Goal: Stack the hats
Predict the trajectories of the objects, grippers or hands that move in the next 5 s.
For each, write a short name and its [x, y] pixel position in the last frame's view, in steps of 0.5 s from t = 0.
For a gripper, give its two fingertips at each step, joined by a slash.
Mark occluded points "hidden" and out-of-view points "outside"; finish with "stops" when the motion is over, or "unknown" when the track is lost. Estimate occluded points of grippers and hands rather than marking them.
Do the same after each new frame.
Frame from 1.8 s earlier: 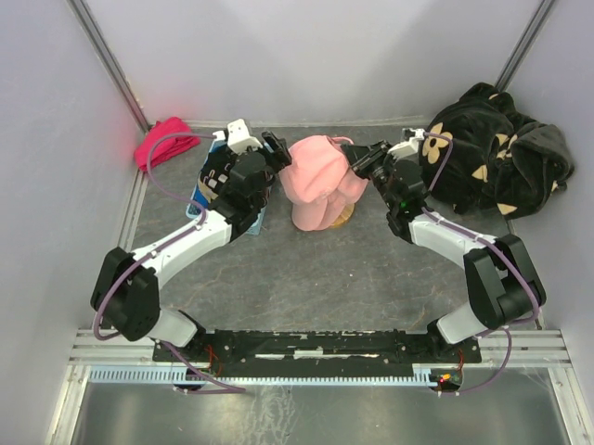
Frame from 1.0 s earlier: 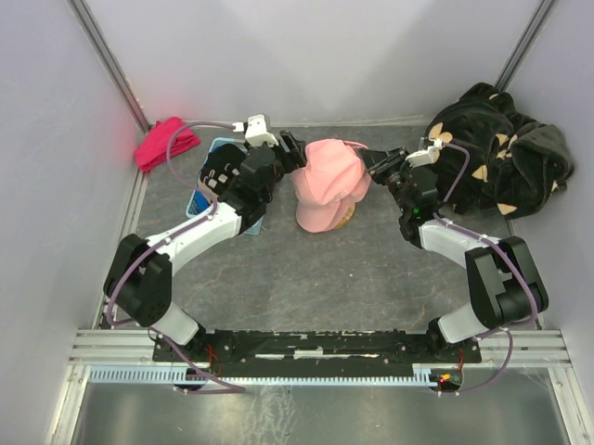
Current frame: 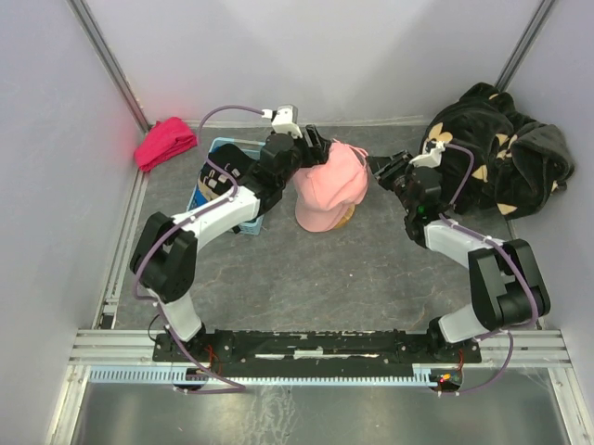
robot's left gripper: [308, 143]/[330, 142] [318, 142]/[339, 142] [320, 140]/[342, 140] [319, 140]/[341, 141] [295, 145]/[318, 143] [294, 146]/[317, 144] [305, 150]/[328, 150] stops
robot's right gripper: [369, 157]/[373, 161] [364, 135]/[375, 139] [351, 145]/[364, 147] [357, 148]/[364, 149] [359, 152]/[360, 152] [360, 169]/[360, 169] [359, 168]/[366, 169] [363, 158]/[373, 161] [366, 157]/[377, 160] [370, 145]/[381, 148] [371, 143]/[383, 146]

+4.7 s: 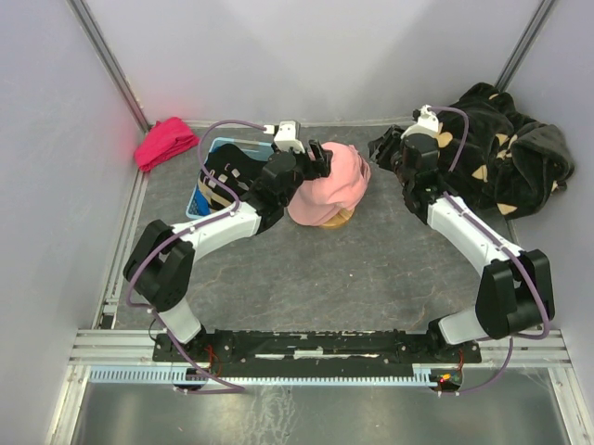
robot's left gripper: [308, 152]/[331, 152] [306, 148]/[330, 148] [246, 128]/[274, 116] [204, 158]/[230, 135] [190, 169]/[209, 142] stops
robot's right gripper: [371, 142]/[382, 146] [370, 142]/[381, 145] [312, 115]/[326, 111] [247, 145]/[258, 139] [227, 163]/[237, 158] [221, 170]/[231, 165] [223, 168]/[235, 162] [226, 177]/[238, 170] [226, 185]/[238, 178] [229, 172]/[229, 172] [224, 179]/[237, 172]

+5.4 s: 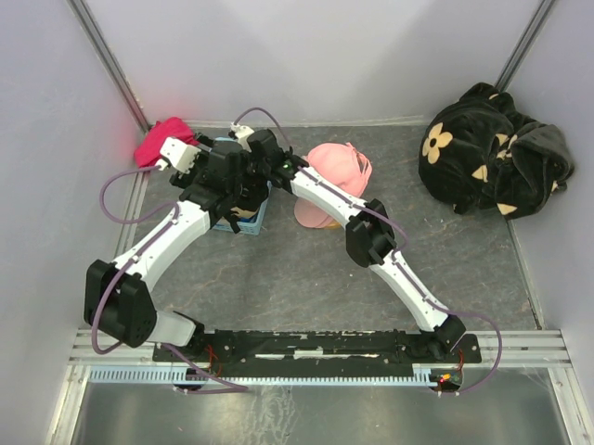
black SPORT cap: [237, 180] [237, 180] [237, 180] [238, 183] [240, 190] [241, 195] stops
blue basket: [230, 186] [230, 186] [230, 186] [233, 188] [236, 194] [236, 201] stops
black cap with white logo: [232, 185] [232, 185] [232, 185] [234, 188] [236, 194] [237, 199] stops
robot's left gripper: [191, 170]/[206, 144] [192, 171]/[207, 145] [191, 173]/[206, 146] [192, 180]/[207, 155] [186, 185]/[200, 159] [185, 183]/[200, 157] [185, 178]/[199, 152] [185, 174]/[198, 148] stops
robot's right gripper: [224, 185]/[236, 179] [234, 182]/[234, 182] [231, 158]/[232, 157] [242, 198]/[252, 191] [230, 225]/[239, 217] [242, 192]/[255, 183] [229, 178]/[242, 170] [221, 185]/[232, 179] [220, 182]/[224, 179] [226, 183]/[226, 183] [225, 173]/[225, 173]

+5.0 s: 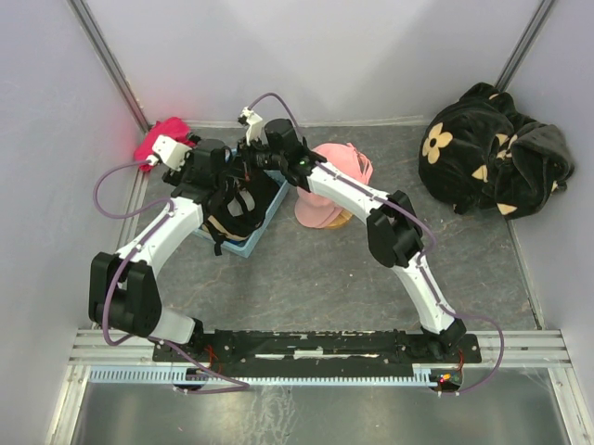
black SPORT cap: [243, 196] [245, 183] [246, 166] [245, 149] [244, 136] [249, 135] [248, 131] [248, 135] [245, 140] [240, 145] [235, 145]
robot's left gripper: [187, 171]/[201, 146] [193, 166]/[208, 140] [195, 159]/[209, 133] [196, 151]/[208, 126] [202, 146]/[220, 130] [217, 156]/[249, 147] [200, 164]/[235, 152] [208, 161]/[245, 153] [199, 163]/[233, 154] [207, 159]/[217, 156] [199, 148]/[199, 148]
robot's right gripper: [225, 173]/[225, 173] [223, 157]/[223, 157] [229, 135]/[229, 135] [232, 117]/[232, 117] [232, 99]/[232, 99] [240, 97]/[240, 97] [243, 94]/[243, 94] [235, 106]/[235, 106] [240, 102]/[240, 102] [243, 110]/[243, 110] [242, 116]/[242, 116]

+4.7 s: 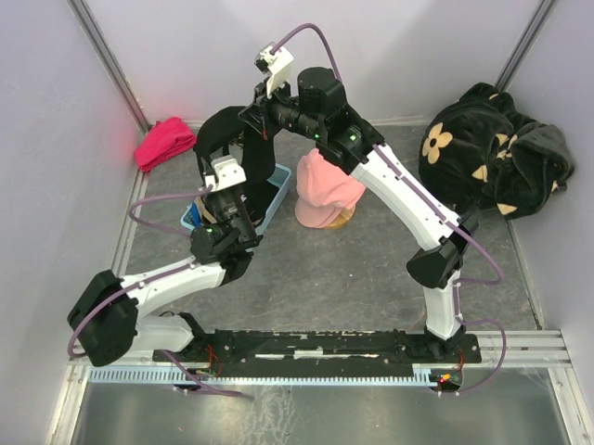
pink cap: [331, 184] [331, 184] [331, 184] [331, 184] [331, 184] [331, 184] [331, 184] [335, 173] [337, 168] stops
black SPORT cap: [236, 147] [233, 144] [232, 150] [230, 151] [231, 149] [238, 145] [240, 144] [236, 142] [235, 145] [227, 144] [226, 163]
robot's left gripper: [206, 155]/[206, 155] [200, 138]/[200, 138] [209, 127]/[209, 127] [200, 125]/[200, 125] [206, 119]/[206, 119] [214, 112]/[214, 112] [219, 112]/[219, 112] [213, 110]/[213, 110] [212, 117]/[212, 117] [197, 116]/[197, 116] [191, 136]/[194, 127]
robot's right gripper: [242, 112]/[242, 112] [246, 113]/[246, 113] [259, 114]/[271, 109] [273, 133]/[280, 133] [246, 150]/[250, 152] [233, 168]/[239, 171] [229, 160]/[233, 166] [216, 143]/[213, 150] [217, 146]/[216, 147] [207, 155]/[207, 155] [210, 161]/[210, 161]

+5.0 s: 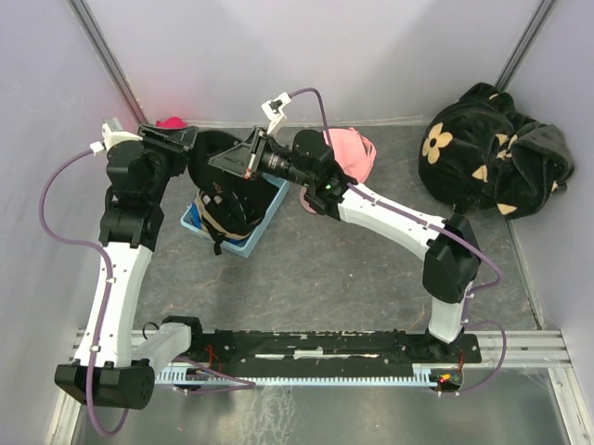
black SPORT cap: [226, 165] [236, 163] [249, 144] [249, 123] [246, 115] [241, 127] [242, 133] [247, 131] [249, 128] [247, 124] [249, 130]
robot's left gripper: [190, 138]/[194, 127] [187, 140]/[191, 126] [194, 137]/[199, 124] [211, 146]/[219, 136] [245, 166]/[264, 162] [245, 166]/[269, 163] [236, 172]/[259, 169] [227, 176]/[249, 171] [231, 183]/[258, 177] [239, 185]/[268, 179] [238, 186]/[266, 175]
robot's right gripper: [211, 161]/[211, 161] [216, 149]/[216, 149] [250, 109]/[250, 109] [243, 82]/[243, 82] [241, 83]/[241, 83] [230, 102]/[230, 102] [234, 108]/[234, 108] [239, 100]/[239, 100] [244, 95]/[244, 95] [243, 94]/[243, 94] [246, 106]/[246, 106]

